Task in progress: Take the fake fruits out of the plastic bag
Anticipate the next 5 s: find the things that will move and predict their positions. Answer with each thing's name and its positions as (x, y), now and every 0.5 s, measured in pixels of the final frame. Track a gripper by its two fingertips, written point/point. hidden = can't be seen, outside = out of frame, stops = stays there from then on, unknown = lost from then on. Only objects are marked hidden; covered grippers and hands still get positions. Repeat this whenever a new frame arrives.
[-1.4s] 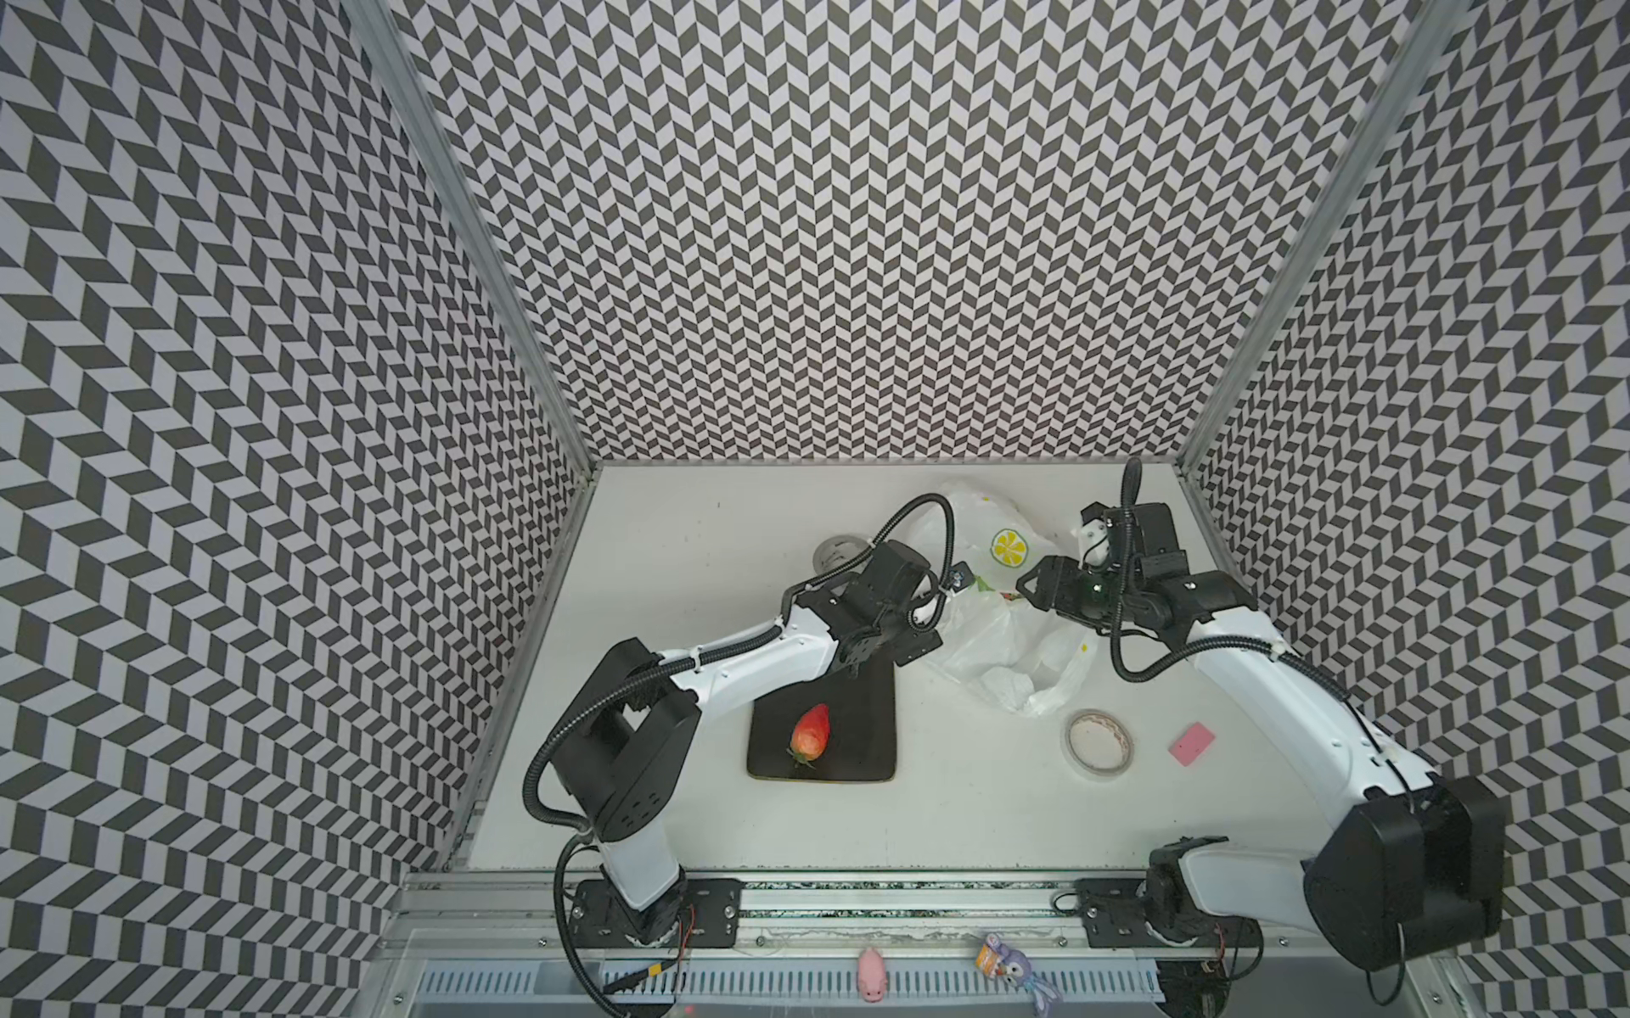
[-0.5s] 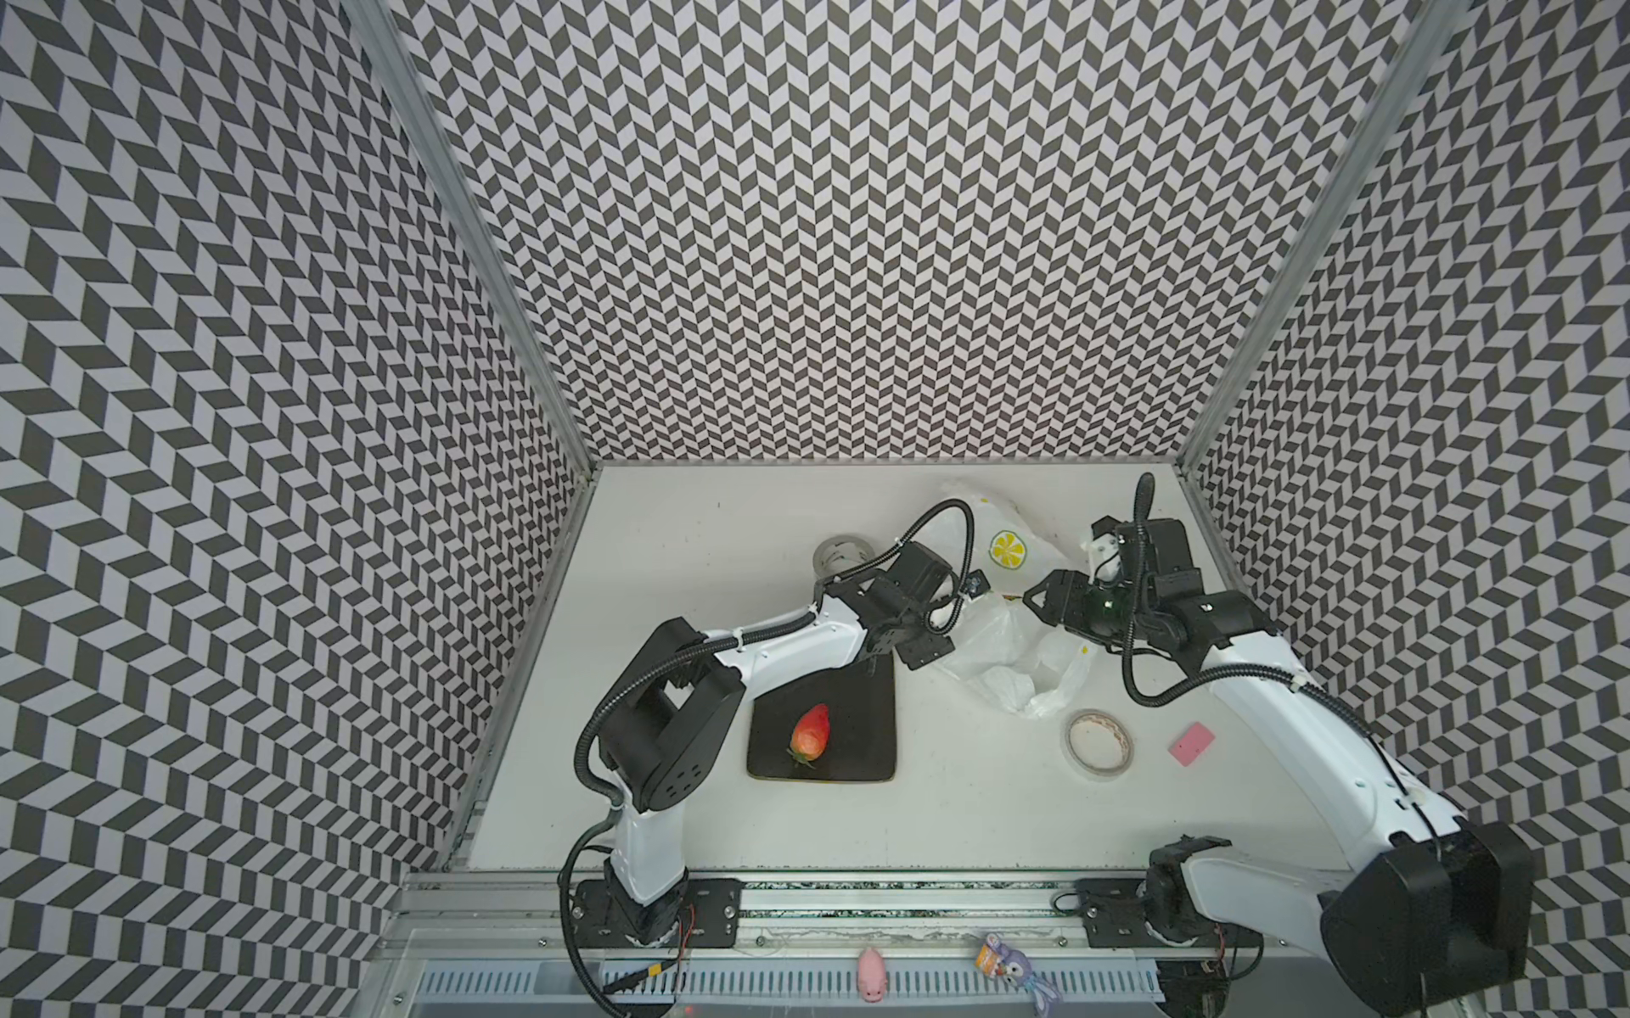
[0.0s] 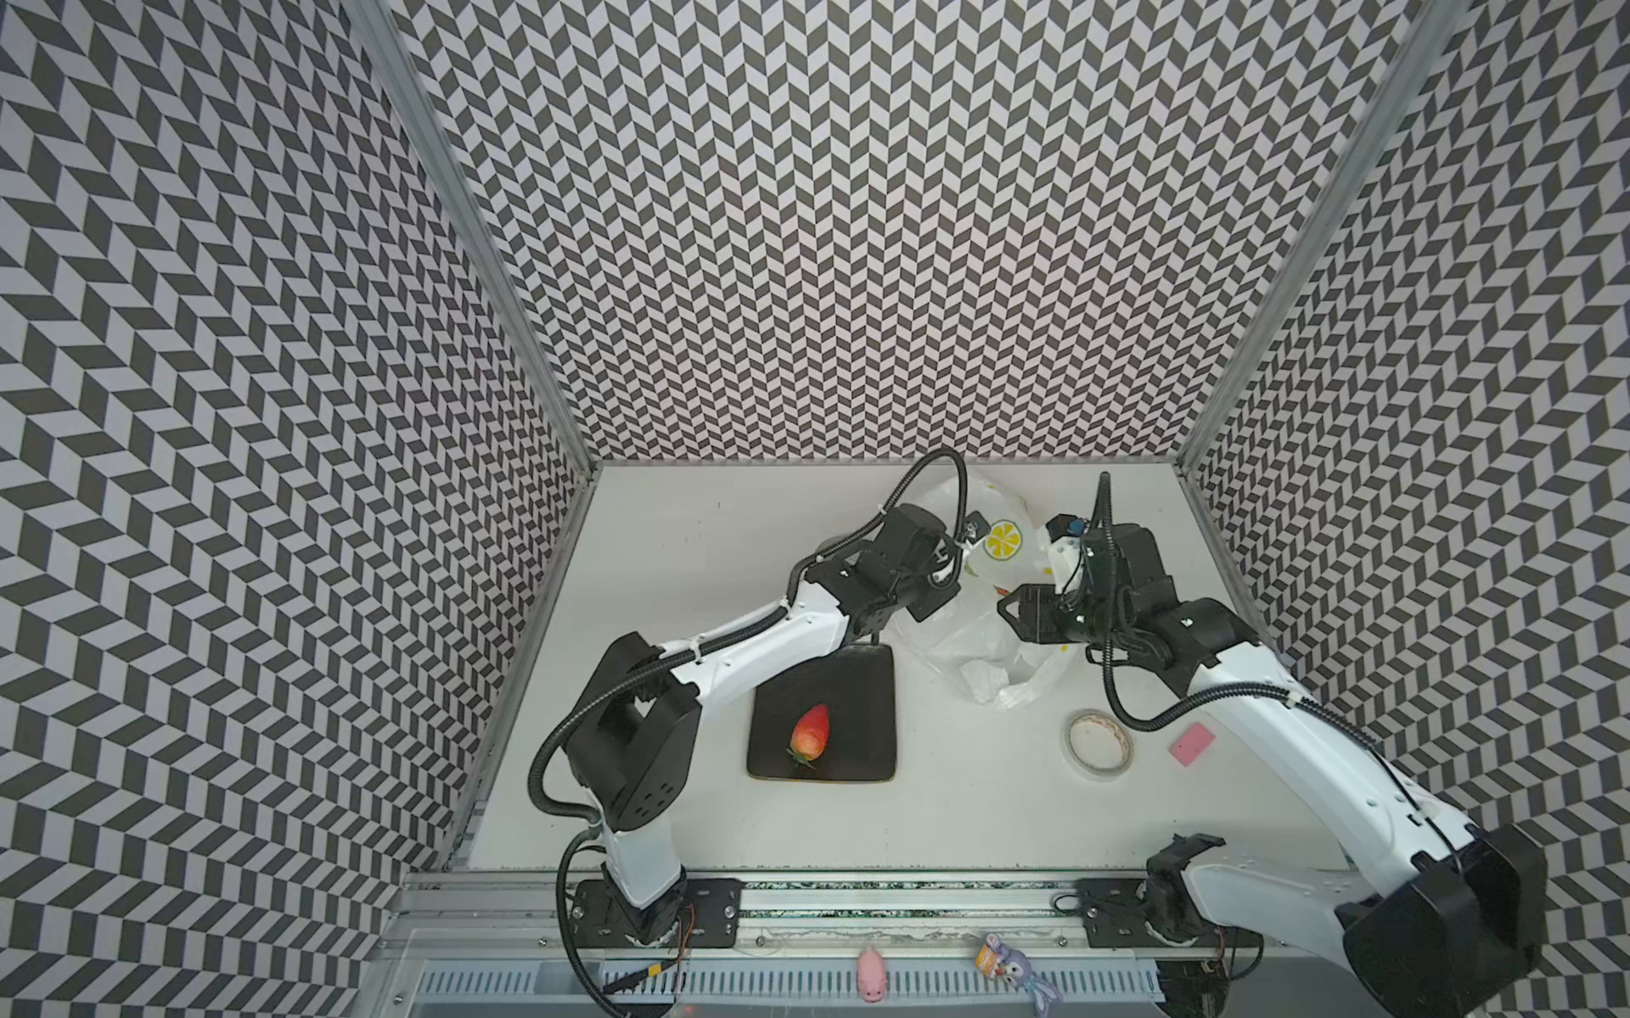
white plastic bag: (998, 601) (998, 595) (998, 590) (1000, 584) (1007, 576) (1014, 568) (1009, 564) (998, 562) (996, 580) (1001, 588) (1007, 593)
green pear: hidden hidden hidden (993, 560) hidden hidden hidden (983, 542) (991, 568) (973, 585) (979, 606)
small peach: hidden hidden hidden hidden hidden hidden hidden (981, 560) (981, 603) (958, 613) (960, 608)
left gripper: (955, 596)/(948, 603) (959, 571)/(953, 579) (962, 546)/(958, 554) (965, 528)/(963, 536) (965, 534)/(963, 541) (965, 540)/(963, 547) (953, 535)/(951, 542) (935, 517)/(935, 524) stops
right gripper: (998, 601)/(1006, 618) (997, 587)/(1004, 606) (997, 573)/(1002, 593) (993, 561)/(998, 581) (979, 553)/(984, 572) (965, 545)/(970, 562) (964, 546)/(968, 568) (986, 557)/(986, 583) (978, 588)/(993, 618) (963, 603)/(983, 636) (962, 613)/(979, 647)

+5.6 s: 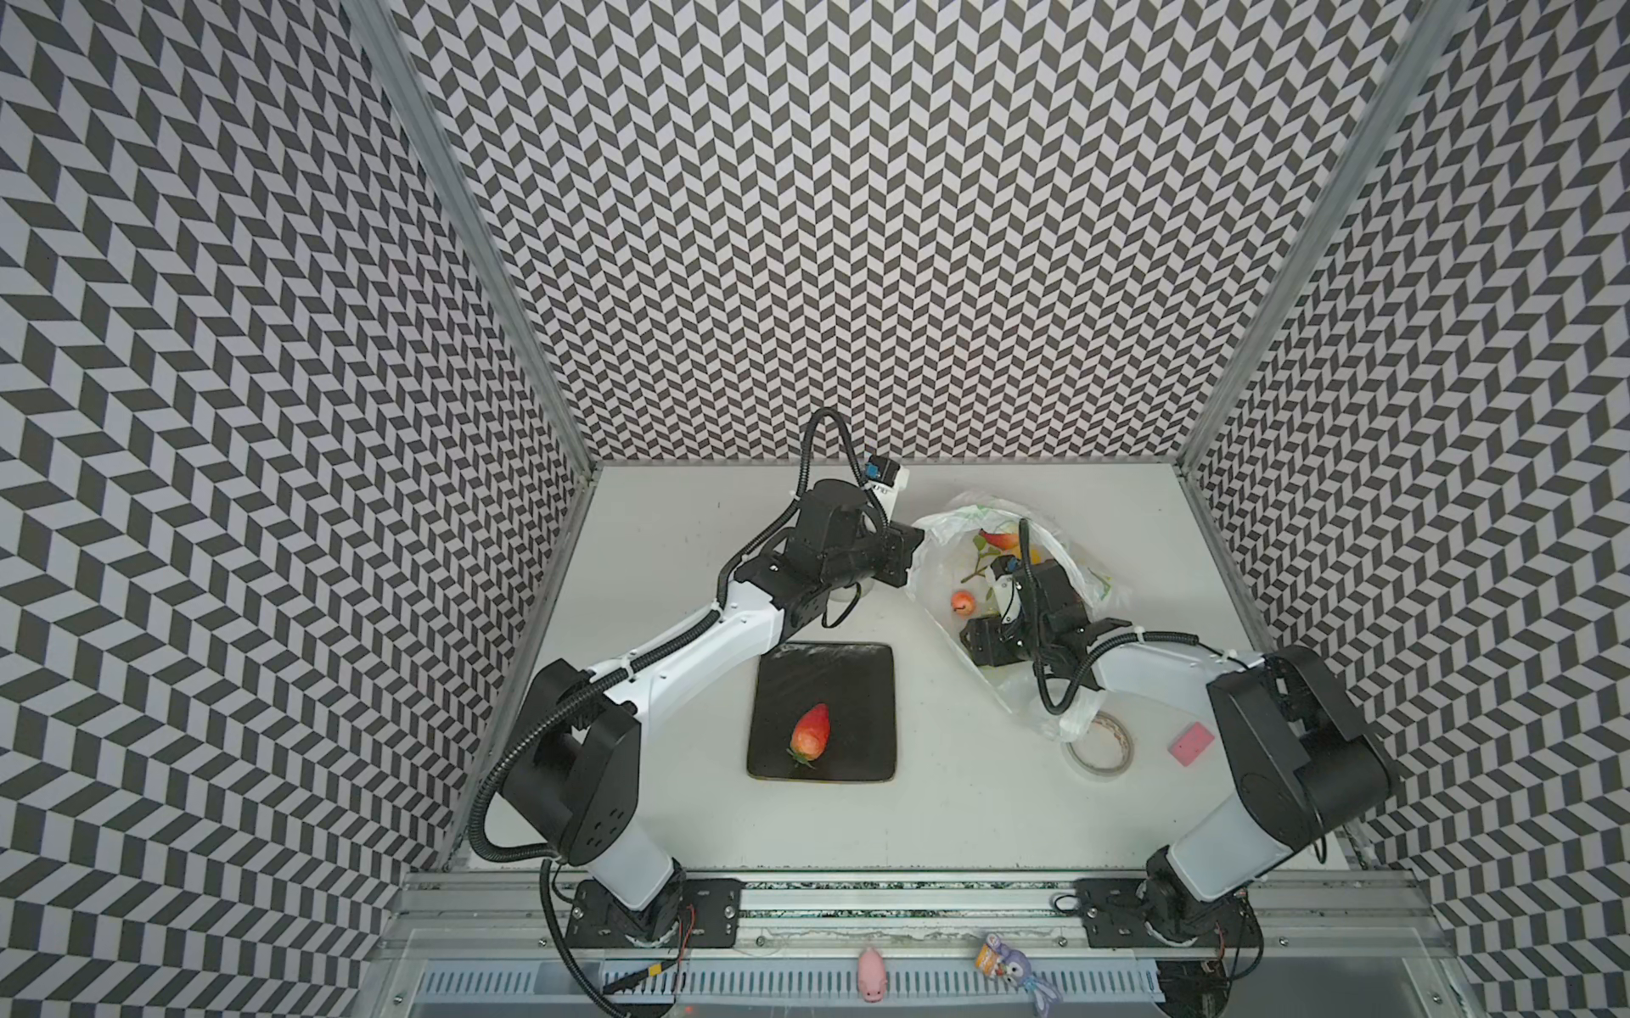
green pear: (991, 631) (991, 635) (991, 634) (939, 681) (888, 727) (858, 740) stops
right gripper: (968, 626)/(981, 659) (971, 629)/(979, 662) (975, 626)/(986, 662) (933, 670)/(934, 707) (890, 713)/(883, 753) (862, 725)/(856, 764) (856, 726)/(861, 766) (912, 662)/(925, 704) (943, 605)/(950, 641) (940, 582)/(936, 610) (945, 570)/(937, 598)

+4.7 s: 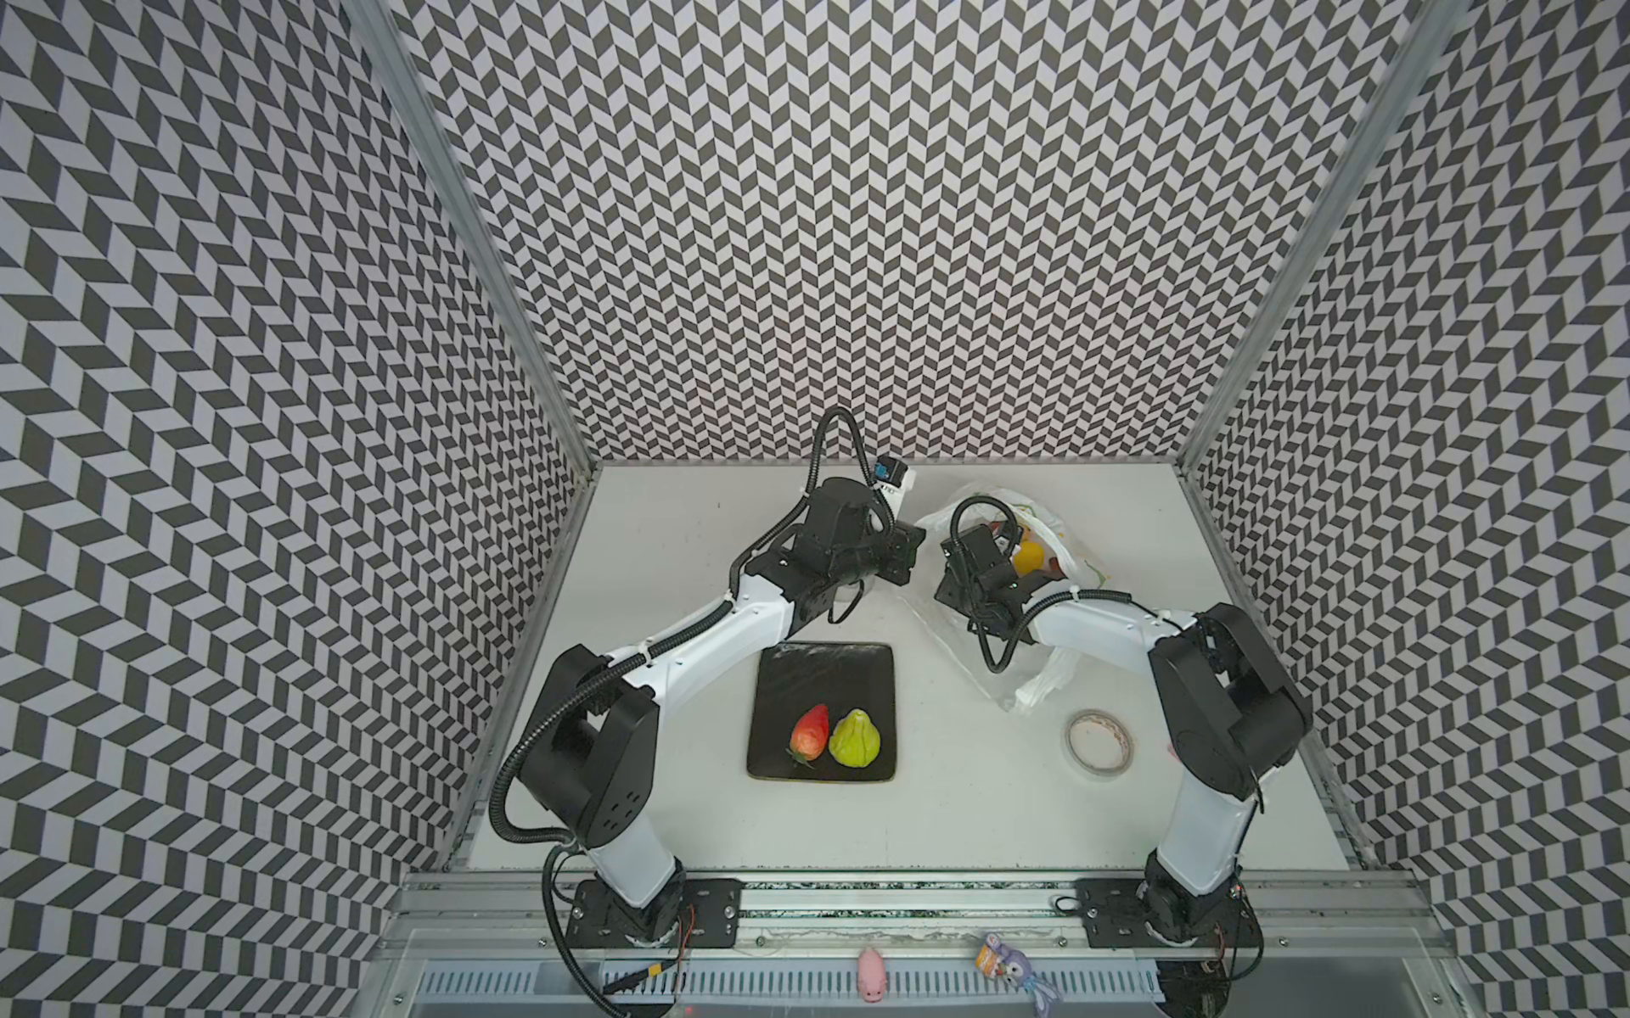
small peach: hidden hidden hidden hidden hidden (934, 654) (885, 693) (862, 690) (838, 674) stops
right gripper: (945, 573)/(937, 601) (945, 569)/(937, 597) (945, 570)/(937, 596) (954, 582)/(949, 605) (956, 603)/(962, 627) (923, 643)/(934, 671) (883, 679)/(888, 709) (859, 677)/(864, 705) (869, 666)/(878, 698) (915, 627)/(936, 666) (950, 612)/(956, 647)

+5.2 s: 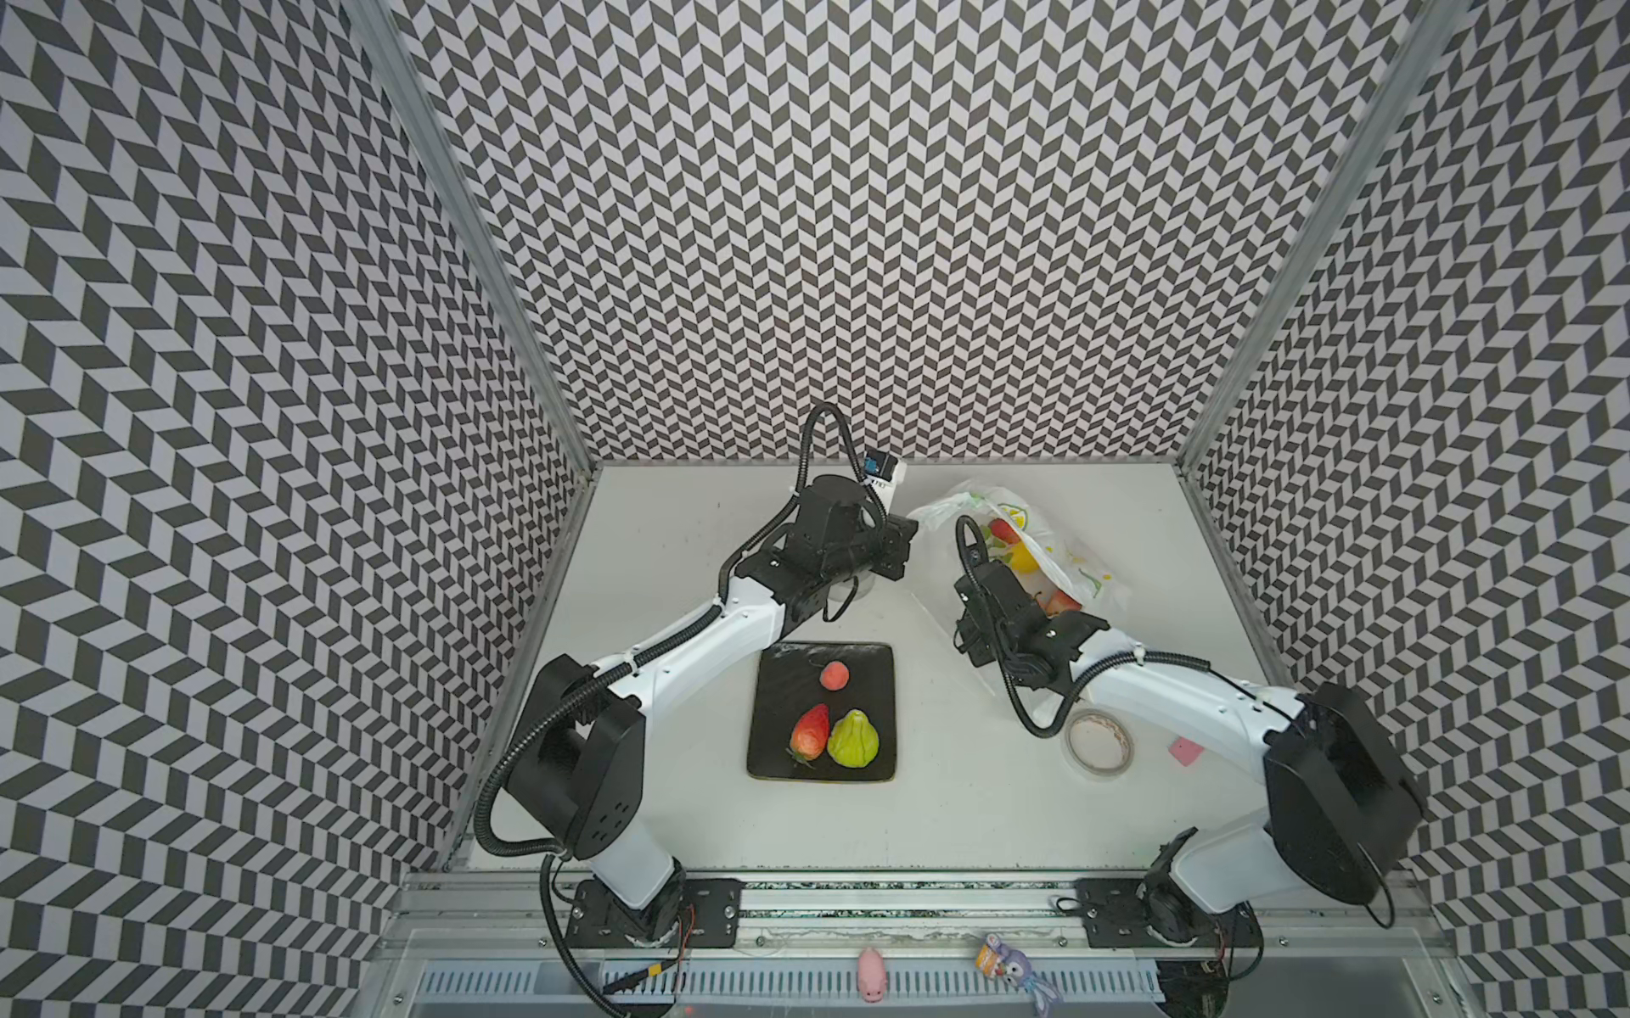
left gripper: (917, 524)/(917, 532) (927, 527)/(927, 534) (944, 567)/(942, 575) (949, 575)/(947, 583) (953, 578)/(951, 585) (955, 577)/(953, 584) (954, 570)/(951, 578) (947, 546)/(945, 553) (948, 516)/(947, 524) (957, 496)/(957, 504) (954, 495)/(954, 503)
right gripper: (960, 608)/(960, 641) (950, 575)/(958, 611) (992, 573)/(998, 600) (987, 558)/(988, 584) (978, 551)/(974, 573) (978, 547)/(970, 566) (982, 555)/(976, 571) (990, 580)/(989, 593) (996, 595)/(997, 608) (1001, 597)/(1003, 609) (1008, 581)/(1013, 592)

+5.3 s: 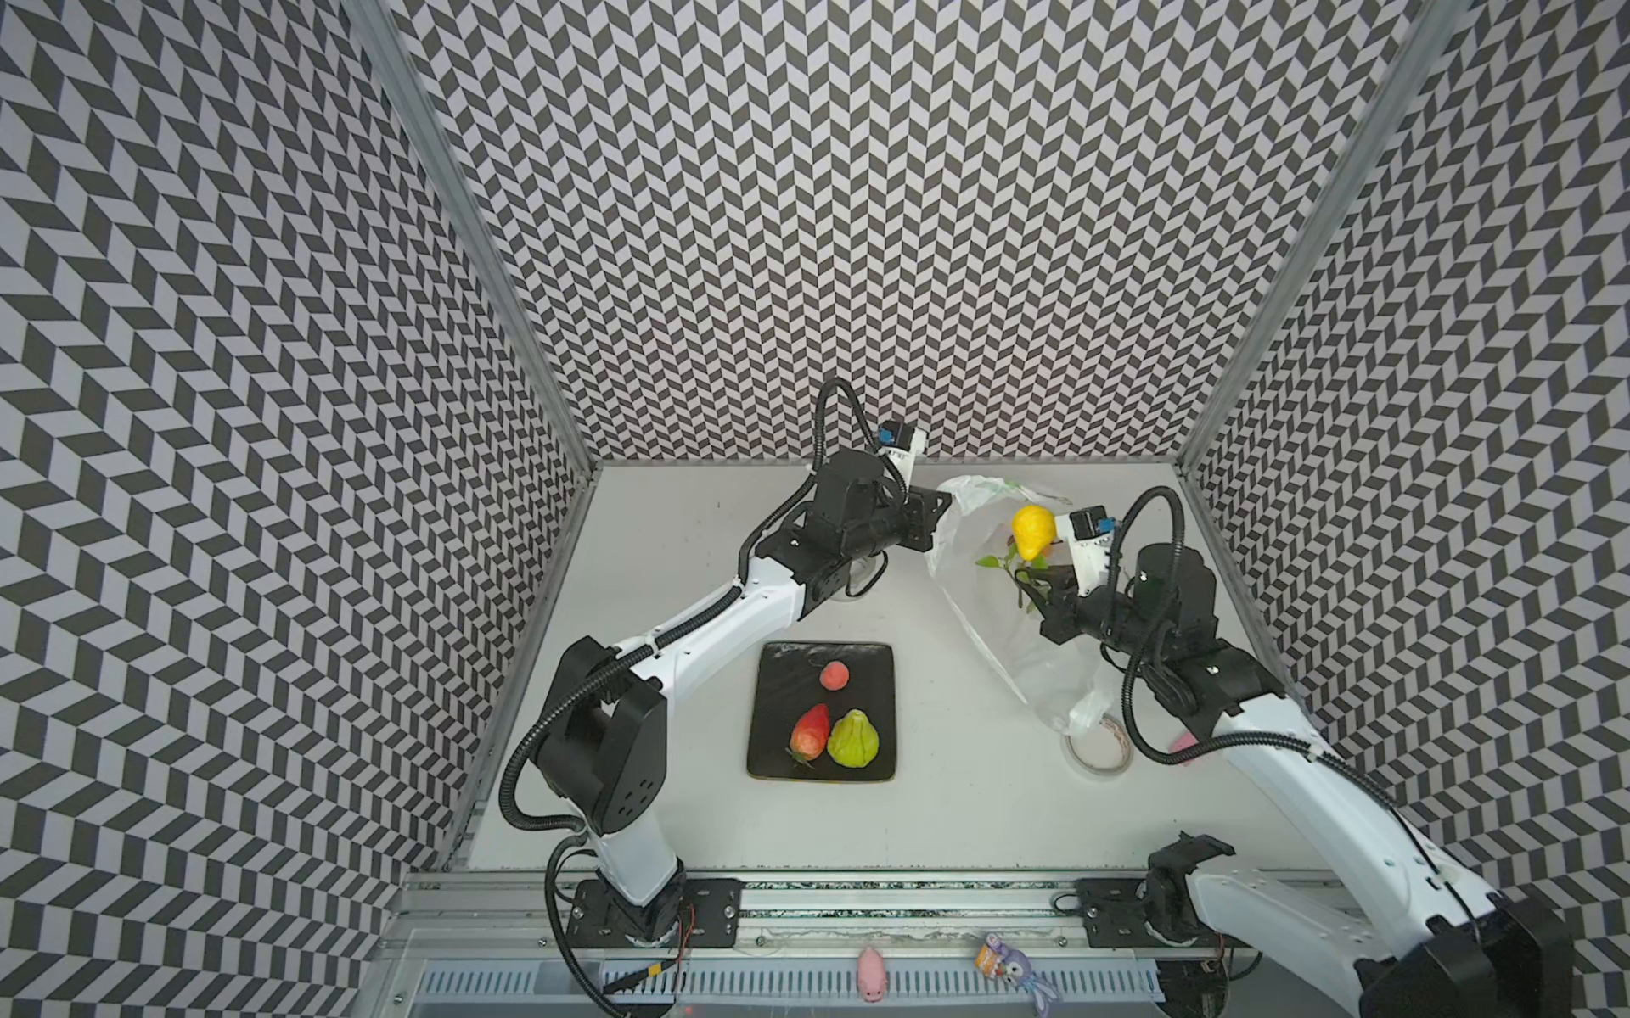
yellow lemon with leafy stem: (1026, 545) (965, 565) (912, 686) (894, 694) (863, 675) (859, 680) (868, 682) stops
left gripper: (953, 496)/(953, 504) (950, 504)/(948, 512) (944, 497)/(944, 504) (940, 498)/(940, 506) (940, 496)/(940, 504) (940, 496)/(940, 504) (940, 496)/(940, 504) (940, 496)/(940, 504) (940, 496)/(940, 504) (940, 496)/(940, 504) (949, 511)/(936, 539)
right gripper: (1019, 575)/(1024, 585) (968, 603)/(970, 613) (927, 718)/(930, 728) (907, 718)/(913, 728) (877, 701)/(885, 713) (869, 704)/(878, 719) (873, 700)/(888, 725) (872, 698)/(889, 727) (870, 699)/(889, 731) stops

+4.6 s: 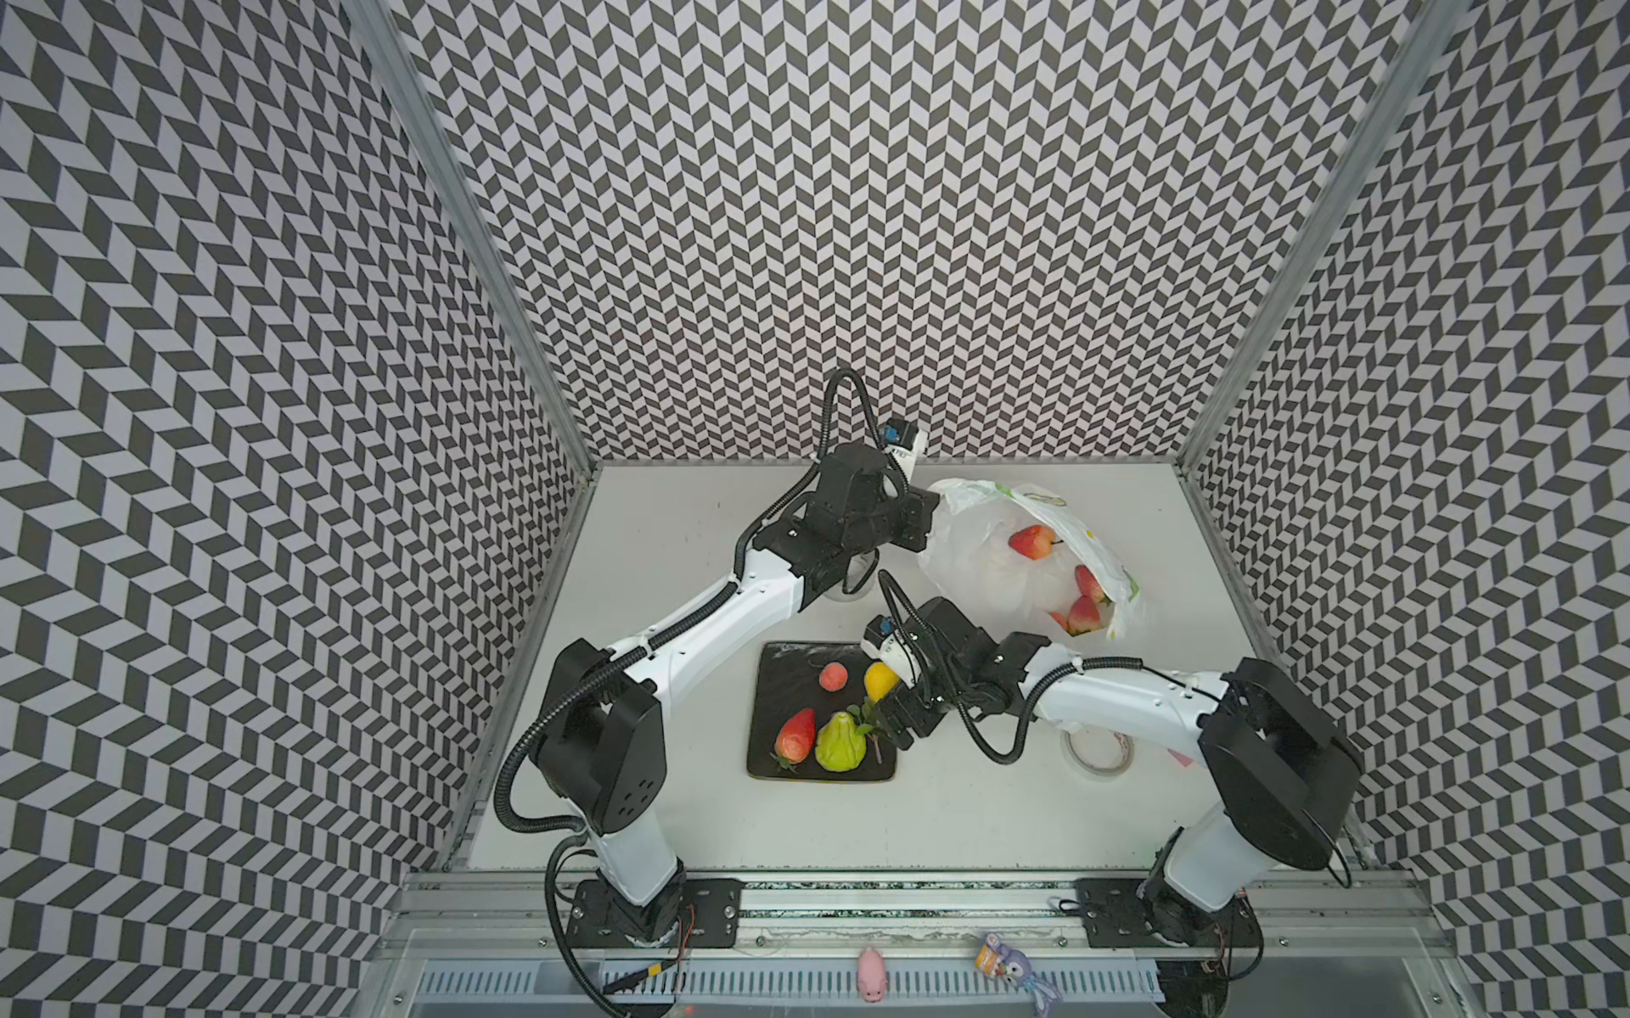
left gripper: (940, 496)/(940, 504) (953, 517)/(935, 552) (896, 539)/(883, 584) (868, 600)/(859, 638) (865, 632)/(849, 661) (866, 657)/(843, 681) (869, 631)/(850, 661) (874, 581)/(862, 620) (925, 571)/(896, 613) (918, 550)/(899, 582) (922, 532)/(919, 540)
right gripper: (881, 708)/(902, 741) (876, 702)/(896, 736) (881, 709)/(899, 740) (888, 714)/(906, 744) (891, 716)/(911, 746) (894, 714)/(914, 745) (901, 688)/(926, 726) (926, 650)/(958, 697) (972, 614)/(987, 663) (971, 614)/(982, 654) (983, 598)/(988, 634)

